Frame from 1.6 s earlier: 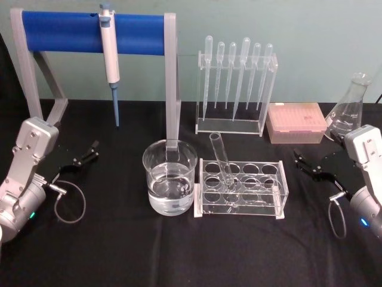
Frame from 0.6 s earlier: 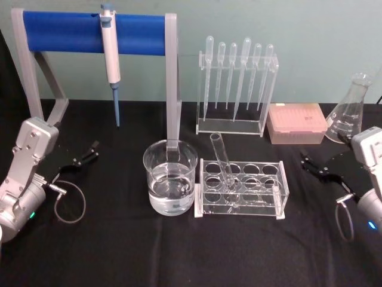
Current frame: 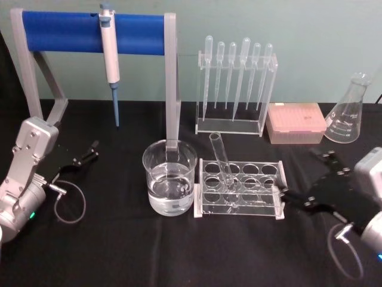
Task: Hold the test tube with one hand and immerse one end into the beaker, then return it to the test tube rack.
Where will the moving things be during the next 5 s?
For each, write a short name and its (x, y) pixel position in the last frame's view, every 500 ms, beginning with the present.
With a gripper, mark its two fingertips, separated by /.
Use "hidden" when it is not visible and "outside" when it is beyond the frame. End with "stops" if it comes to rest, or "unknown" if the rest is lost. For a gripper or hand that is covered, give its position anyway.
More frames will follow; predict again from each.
glass test tube: (225, 172) (225, 172) (225, 172) (225, 170) (231, 154) (238, 130) (239, 122) stops
robot's right gripper: (278, 184)/(310, 155) (211, 178)/(237, 145) (202, 168)/(225, 140) (208, 160)/(220, 147) (220, 140)/(227, 133) (232, 107)/(240, 101) (233, 103)/(241, 97) stops

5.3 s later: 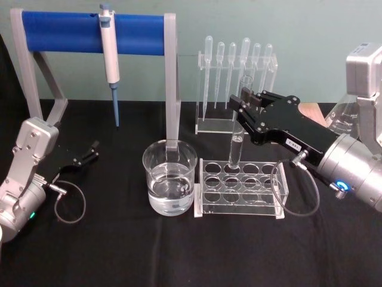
glass test tube: (239, 123) (239, 123) (239, 123) (239, 123) (239, 123) (239, 123) (239, 123) (226, 106) (175, 120) (172, 141) (169, 152)
robot's right gripper: (233, 103)/(241, 97) (233, 103)/(241, 97) (233, 103)/(241, 97) (233, 103)/(241, 97) (233, 103)/(241, 97) (233, 103)/(241, 97) (233, 103)/(241, 97) (215, 84)/(223, 78) (165, 102)/(173, 95) (162, 134)/(169, 127) (161, 133)/(167, 127)

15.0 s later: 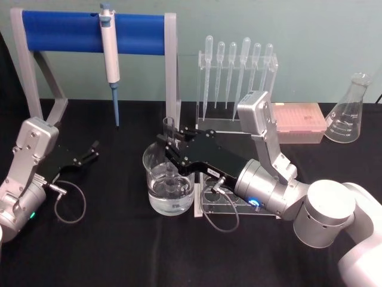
glass test tube: (170, 157) (170, 157) (170, 157) (170, 157) (173, 150) (190, 116) (212, 97) (243, 132) (239, 144) (234, 153) (230, 162)
robot's right gripper: (161, 141)/(168, 134) (161, 141)/(167, 134) (161, 141)/(167, 134) (161, 141)/(167, 134) (161, 140)/(167, 134) (161, 96)/(169, 89) (213, 73)/(221, 66) (239, 116)/(247, 110) (231, 125)/(239, 119) (224, 136)/(231, 130) (218, 147)/(225, 141)

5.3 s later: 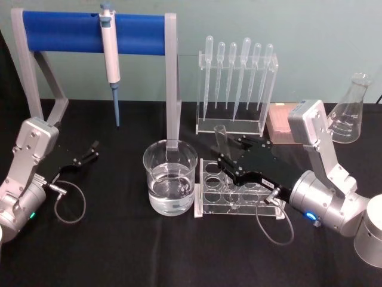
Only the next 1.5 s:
robot's right gripper: (215, 152)/(226, 142) (243, 172)/(271, 152) (305, 146)/(343, 139) (304, 148)/(342, 141)

